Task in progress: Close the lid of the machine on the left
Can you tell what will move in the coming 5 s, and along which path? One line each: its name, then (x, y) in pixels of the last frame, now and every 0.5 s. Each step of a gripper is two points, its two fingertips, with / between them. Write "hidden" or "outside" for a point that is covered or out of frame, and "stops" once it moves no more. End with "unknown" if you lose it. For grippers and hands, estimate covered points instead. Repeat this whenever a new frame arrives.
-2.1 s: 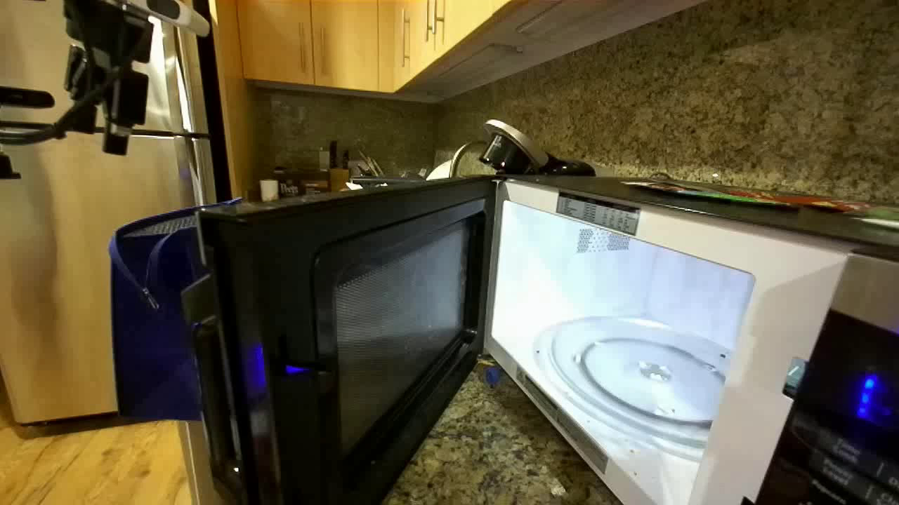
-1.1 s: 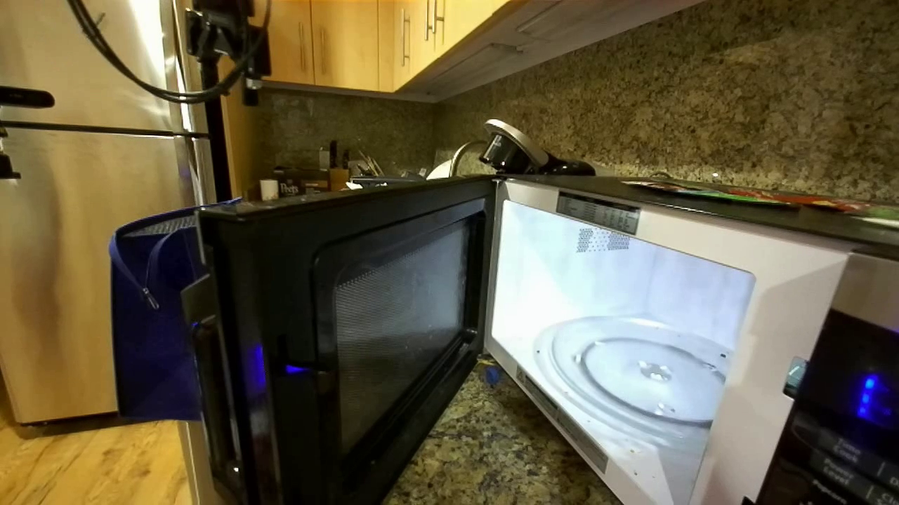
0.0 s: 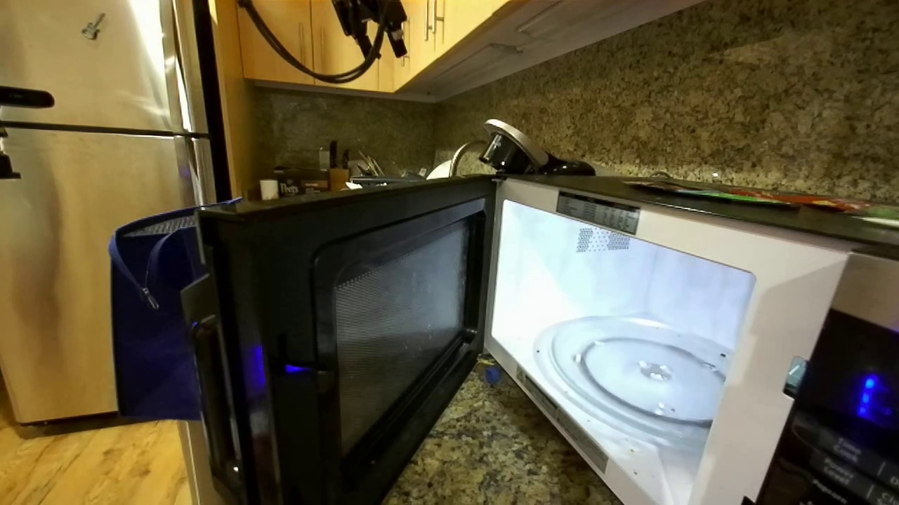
gripper: (401, 56)/(374, 60) (410, 71)/(384, 73) (432, 77)/(408, 77) (466, 84)/(445, 84) (494, 101)/(477, 98) (501, 109)/(483, 107) (507, 102)/(488, 103) (500, 111)/(482, 115) stops

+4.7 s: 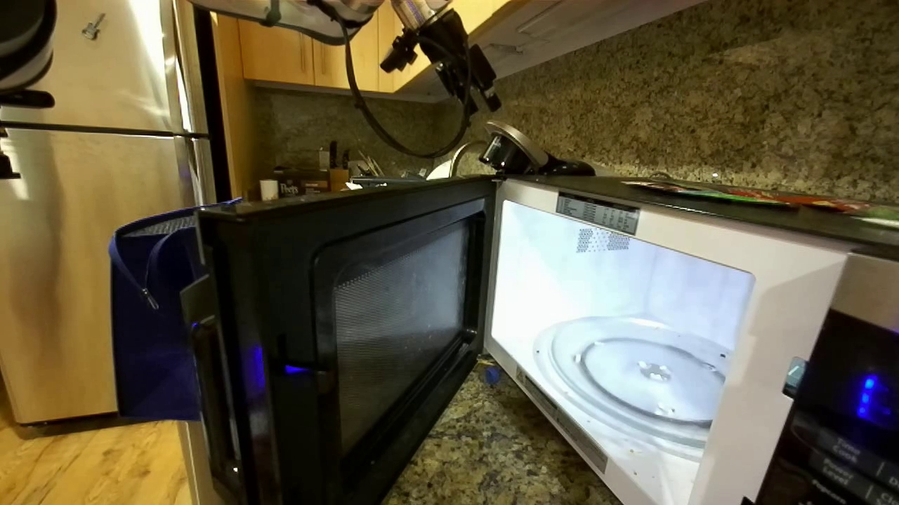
silver and black coffee machine lid: (515, 147) (515, 147) (515, 147) (515, 147) (515, 147) (515, 147) (515, 147) (515, 147) (515, 147) (512, 155) (507, 168)
gripper: (496, 109)/(476, 112) (497, 110)/(476, 114) (496, 114)/(476, 119) (492, 122)/(472, 133) (502, 116)/(475, 133) (485, 119)/(454, 137) (488, 135)/(451, 157) (488, 136)/(450, 159) (476, 108)/(442, 135) (502, 127)/(465, 159) (507, 158)/(468, 185)

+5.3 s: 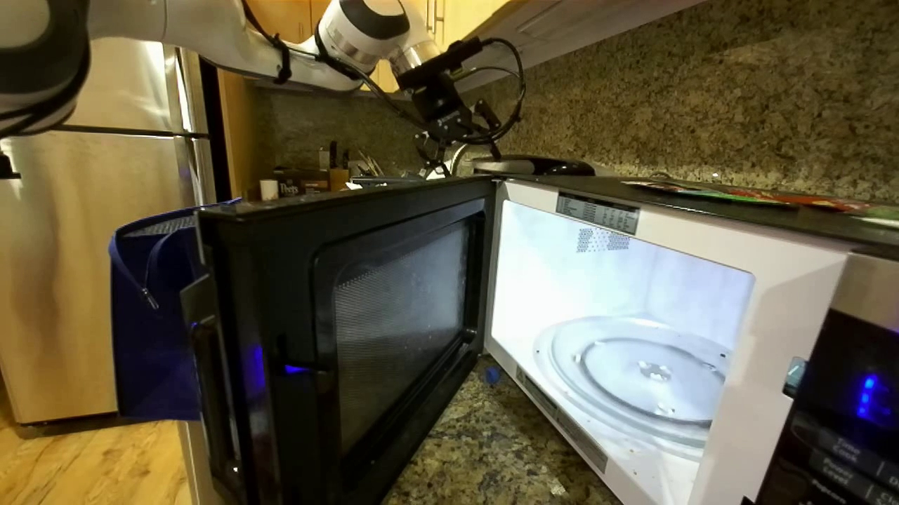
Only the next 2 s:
gripper: (498, 160)/(456, 184) (455, 165)/(409, 176) (410, 139)/(356, 137) (403, 77)/(343, 72) unknown

